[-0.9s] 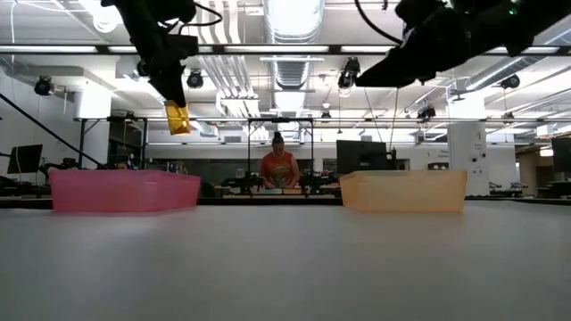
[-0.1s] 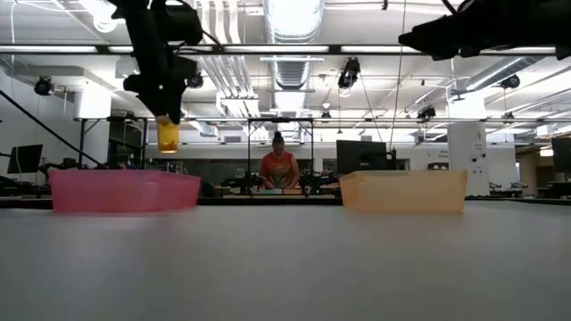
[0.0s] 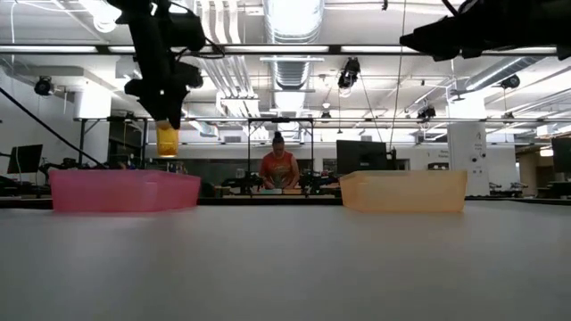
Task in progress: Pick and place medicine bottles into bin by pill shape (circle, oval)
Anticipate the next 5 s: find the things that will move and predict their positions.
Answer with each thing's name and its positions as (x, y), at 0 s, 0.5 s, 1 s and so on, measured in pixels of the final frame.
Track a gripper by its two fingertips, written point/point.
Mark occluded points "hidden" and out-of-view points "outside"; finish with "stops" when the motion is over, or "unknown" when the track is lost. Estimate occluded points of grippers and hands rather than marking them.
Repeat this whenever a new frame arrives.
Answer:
amber medicine bottle: (168, 137) (153, 154) (153, 156) (154, 157) (155, 168) (152, 176) (148, 182) hidden hidden hidden hidden
robot's left gripper: (165, 127)/(175, 127) (151, 143)/(161, 145) (147, 142)/(158, 145) (152, 142)/(164, 145) (151, 153)/(163, 156) (148, 163)/(160, 166) (146, 168)/(159, 171) (144, 174)/(157, 177) (143, 175)/(159, 178) (151, 143)/(167, 145) (179, 61)/(169, 48)
robot's right gripper: (413, 34)/(400, 40) (413, 34)/(400, 41) (413, 35)/(399, 41) (413, 35)/(399, 41) (413, 35)/(399, 41) (413, 35)/(399, 41) (413, 35)/(399, 41) (413, 35)/(399, 41) (413, 35)/(399, 41) (410, 40)/(399, 46) (431, 13)/(414, 24)

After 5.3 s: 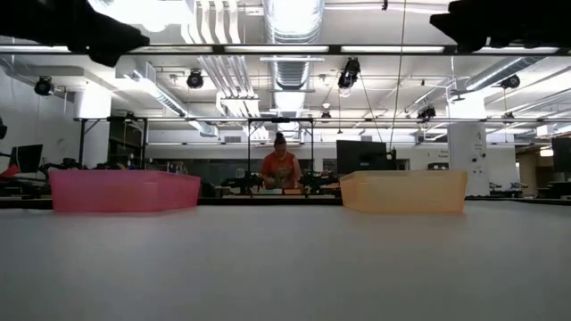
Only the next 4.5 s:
robot's left gripper: (151, 46)/(143, 40) (138, 48)/(138, 48) (146, 70)/(146, 70) (147, 72)/(146, 72) stops
robot's right gripper: (446, 10)/(428, 21) (468, 13)/(448, 23) (464, 48)/(443, 56) (456, 56)/(439, 64) stops

